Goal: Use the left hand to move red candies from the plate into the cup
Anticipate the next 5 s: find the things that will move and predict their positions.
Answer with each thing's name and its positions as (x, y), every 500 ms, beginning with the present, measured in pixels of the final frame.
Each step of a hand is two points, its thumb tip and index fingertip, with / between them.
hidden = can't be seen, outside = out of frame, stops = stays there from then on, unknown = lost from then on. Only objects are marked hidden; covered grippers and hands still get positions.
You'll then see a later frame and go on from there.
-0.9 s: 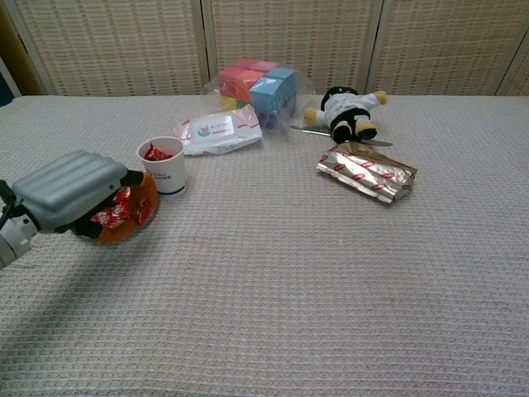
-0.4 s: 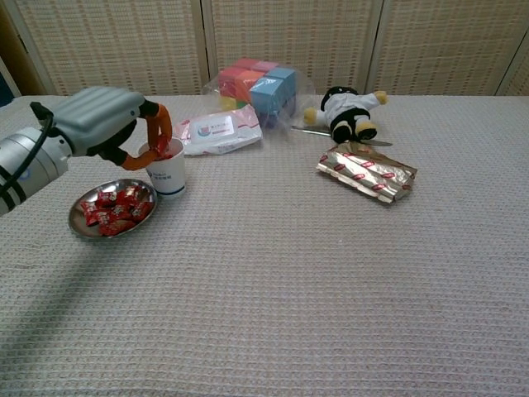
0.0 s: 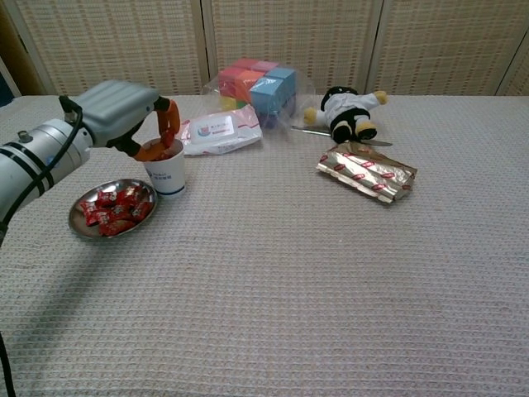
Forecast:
red wrapped candy: (121, 213) (121, 213) (121, 213) (121, 213) (119, 213) (118, 214) (117, 212) (115, 192) (139, 138) (155, 141) (162, 150)
robot hand with orange fingertips: (164, 147)/(174, 133) (140, 149)/(159, 123) (106, 180)/(132, 149) (97, 219)/(124, 189) (113, 224)/(140, 197) (115, 224)/(131, 207) (114, 220)/(124, 207) (111, 195)/(118, 183) (133, 140)/(140, 130) (147, 145)/(156, 132) (123, 163)/(142, 131)

